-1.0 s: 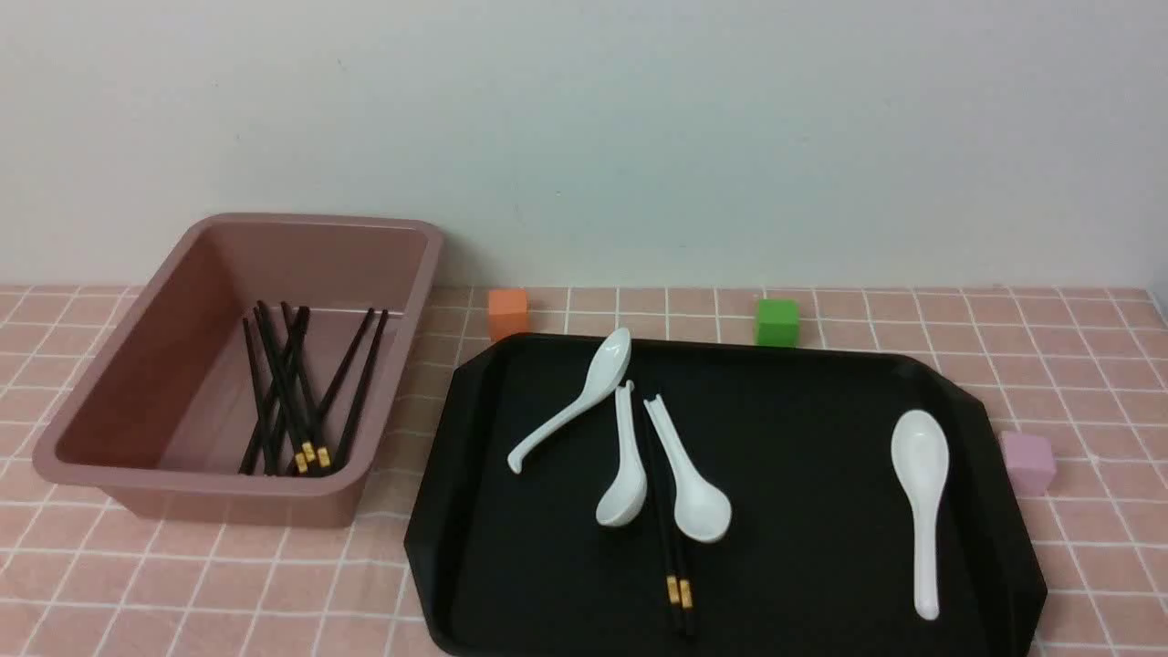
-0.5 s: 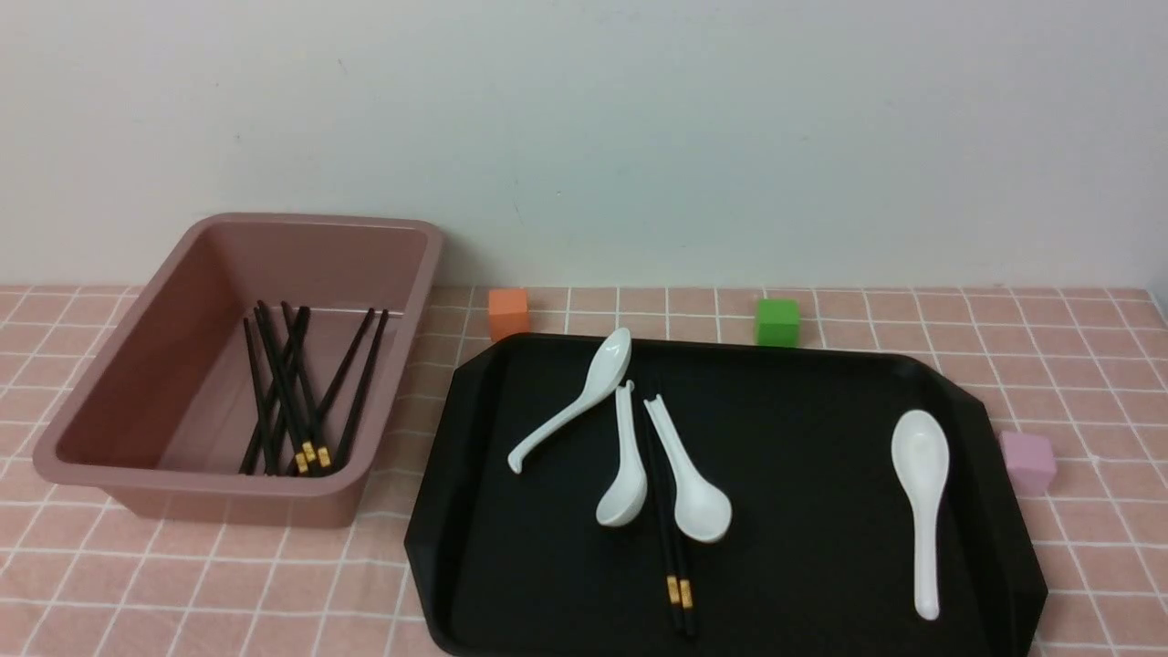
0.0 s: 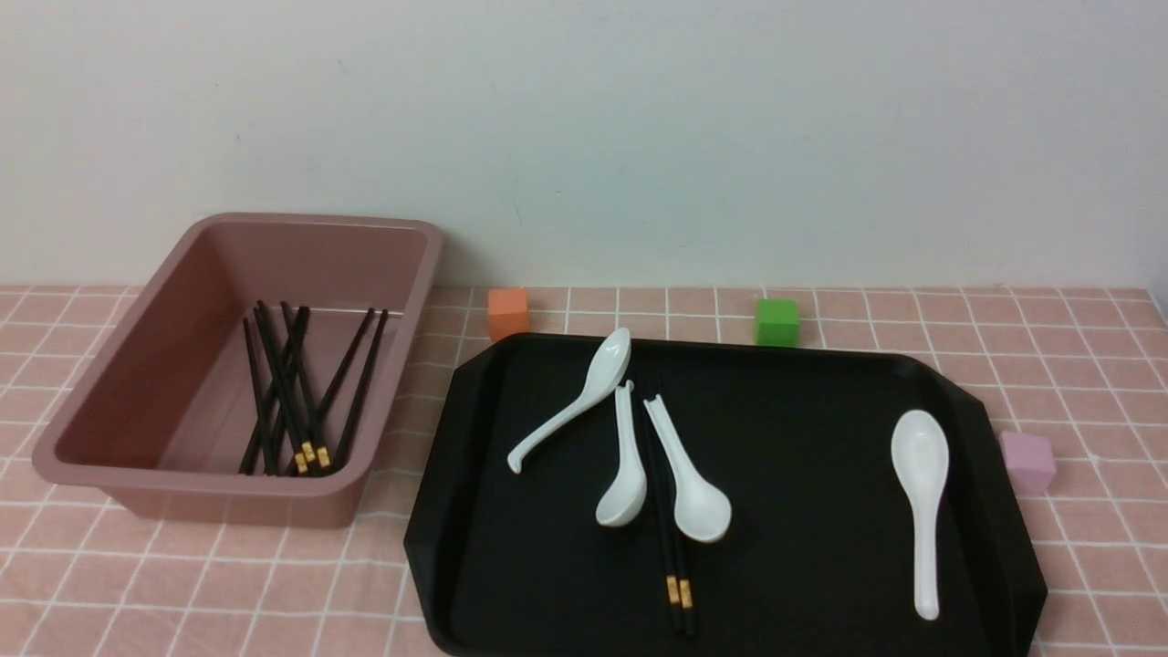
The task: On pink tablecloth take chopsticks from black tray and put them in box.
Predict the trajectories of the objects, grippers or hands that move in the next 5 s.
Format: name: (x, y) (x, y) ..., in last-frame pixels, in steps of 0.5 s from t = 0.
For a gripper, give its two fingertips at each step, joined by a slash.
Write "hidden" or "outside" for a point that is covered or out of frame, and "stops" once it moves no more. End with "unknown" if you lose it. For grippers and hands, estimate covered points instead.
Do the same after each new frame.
pair of black chopsticks with gold bands: (668, 520) (668, 520) (668, 520) (668, 520) (668, 520) (668, 520) (668, 520) (662, 515) (653, 480) (652, 367) (448, 334)
white ceramic spoon: (624, 469) (624, 469) (624, 469) (624, 469) (624, 469) (624, 469) (624, 469) (624, 469) (620, 473) (642, 467) (648, 467)
white ceramic spoon: (690, 480) (690, 480) (690, 480) (690, 480) hidden hidden hidden hidden (741, 500) (721, 495) (721, 490)
robot's left gripper: outside (16, 651)/(21, 622) (119, 601)/(119, 601) (405, 570)/(405, 570) (706, 637)/(706, 637) (663, 587)/(713, 597) (647, 574)/(707, 587) (655, 569)/(674, 574) (637, 540)/(656, 545) (624, 417)/(648, 422) (404, 371)/(427, 374)

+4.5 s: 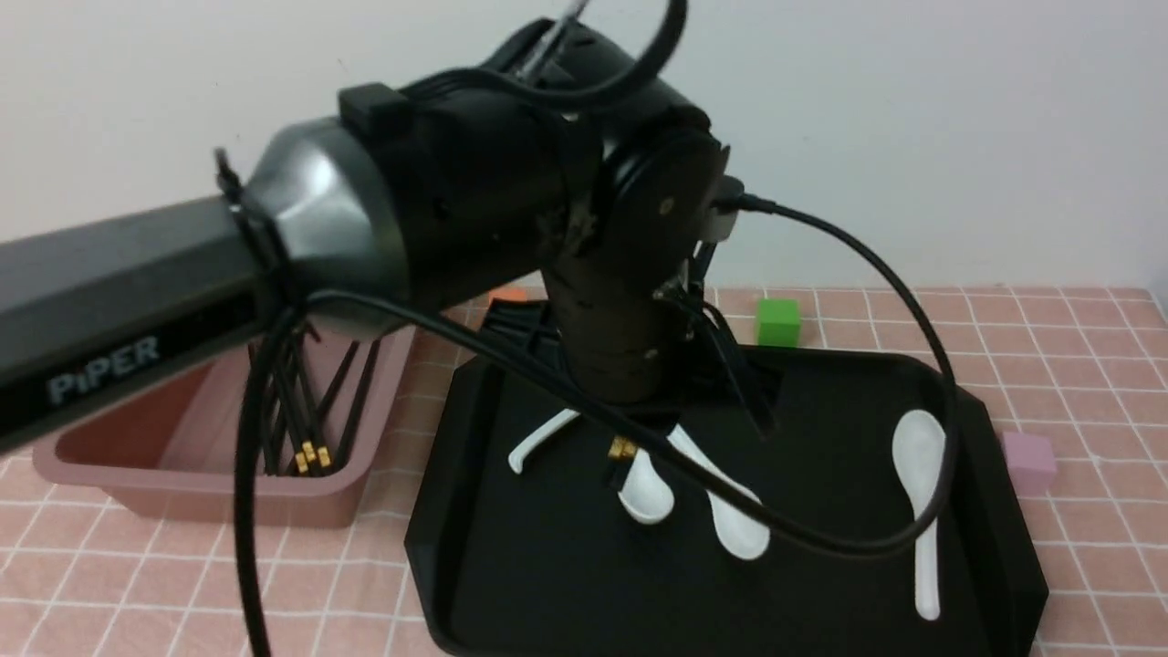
pair of black chopsticks with gold bands: (652, 367) (448, 334) (245, 301) (240, 352) (231, 386) stops
robot's left gripper: (624, 417)/(648, 422) (404, 371)/(427, 374) (221, 369)/(242, 369) (206, 388)/(232, 391) (144, 287)/(207, 287) outside (4, 566)/(4, 566) (0, 566)/(0, 566) outside stops

